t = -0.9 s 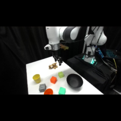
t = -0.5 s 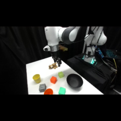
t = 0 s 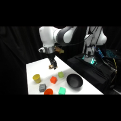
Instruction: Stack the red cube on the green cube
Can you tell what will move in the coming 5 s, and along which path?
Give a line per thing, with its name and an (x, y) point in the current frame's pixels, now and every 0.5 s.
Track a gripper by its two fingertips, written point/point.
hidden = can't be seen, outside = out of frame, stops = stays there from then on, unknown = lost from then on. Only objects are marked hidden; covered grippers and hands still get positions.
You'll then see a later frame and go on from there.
red cube: (54, 80) (54, 80) (54, 80) (54, 80) (54, 80) (54, 80) (54, 80) (54, 81) (54, 81) (55, 81) (58, 79)
black robot gripper: (55, 69)/(52, 64) (53, 72)/(51, 67) (53, 77)/(52, 71) (53, 81)/(54, 75) (53, 83)/(54, 77) (52, 82)/(54, 77) (51, 81)/(54, 77) (51, 82)/(54, 77) (51, 82)/(54, 78) (52, 82)/(55, 79) (55, 81)/(58, 78)

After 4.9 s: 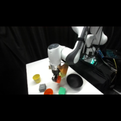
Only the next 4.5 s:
red cube: (58, 79) (60, 79) (63, 79) (62, 83) (60, 86) (61, 87) (61, 89) stops
black robot gripper: (55, 81)/(58, 78) (58, 82)/(60, 78) (61, 82)/(63, 78) (59, 86)/(62, 81) (57, 89)/(60, 84) (58, 91)/(61, 86) (58, 93)/(61, 87) (58, 92)/(61, 85) (59, 91)/(62, 83) (60, 91)/(62, 81)

